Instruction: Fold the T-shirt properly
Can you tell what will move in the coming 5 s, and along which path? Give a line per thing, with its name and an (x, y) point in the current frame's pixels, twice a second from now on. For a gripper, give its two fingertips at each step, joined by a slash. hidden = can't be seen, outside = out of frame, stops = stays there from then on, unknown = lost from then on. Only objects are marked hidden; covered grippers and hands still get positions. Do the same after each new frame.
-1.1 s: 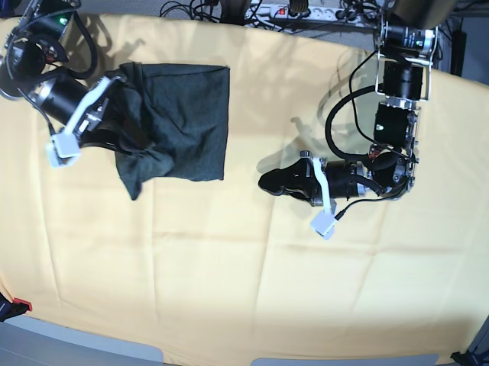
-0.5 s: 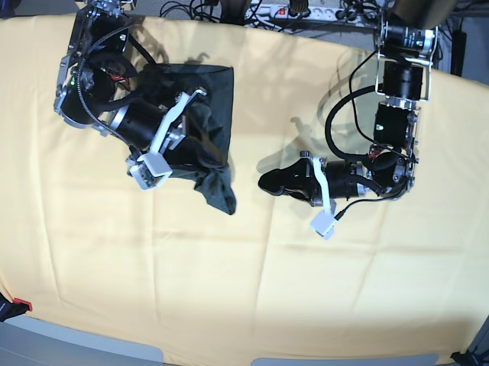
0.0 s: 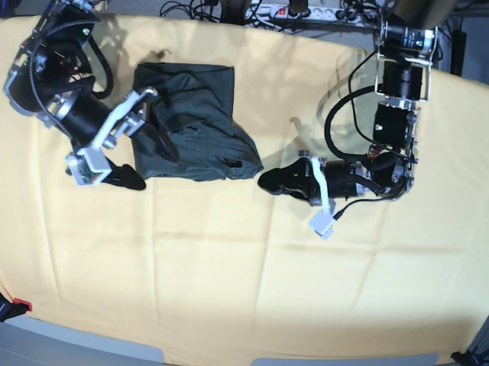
dark grey T-shirt: (189, 125) (189, 125) (194, 125) (199, 122) (204, 119) (204, 119) (204, 119) (204, 120) (203, 122) (197, 134) (188, 152)
robot's left gripper: (265, 189)/(265, 189) (266, 189)/(265, 188) (266, 188)/(265, 188) (265, 189)/(265, 189) (255, 183)/(255, 183) (200, 105)/(200, 105) (194, 63)/(194, 62) (193, 68)/(193, 68) (194, 81)/(194, 80) (209, 153)/(208, 153) (199, 197)/(199, 196)
robot's right gripper: (179, 158)/(149, 185) (180, 121)/(156, 138) (195, 134)/(194, 136) (267, 89)/(251, 122) (171, 195)/(170, 196) (141, 209)/(140, 209) (149, 206)/(148, 207) (161, 179)/(160, 180) (159, 146)/(159, 147) (148, 120)/(147, 121) (115, 142)/(114, 143)

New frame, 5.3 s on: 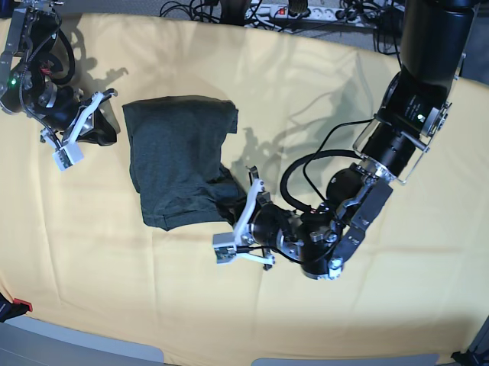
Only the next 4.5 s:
robot's left gripper: (219, 211)/(218, 210) (243, 194)/(243, 194) (230, 185)/(230, 184) (218, 183)/(218, 183) (194, 154)/(194, 154) (205, 142)/(205, 141) (227, 221)/(227, 220) (243, 211)/(242, 211) (298, 169)/(298, 169) (366, 94)/(366, 94)
robot's right gripper: (117, 146)/(116, 146) (137, 136)/(136, 136) (148, 109)/(147, 109) (118, 131)/(118, 132) (134, 135)/(134, 135) (153, 119)/(152, 119) (153, 110)/(152, 110) (109, 149)/(108, 149) (61, 106)/(61, 106) (35, 36)/(34, 36)

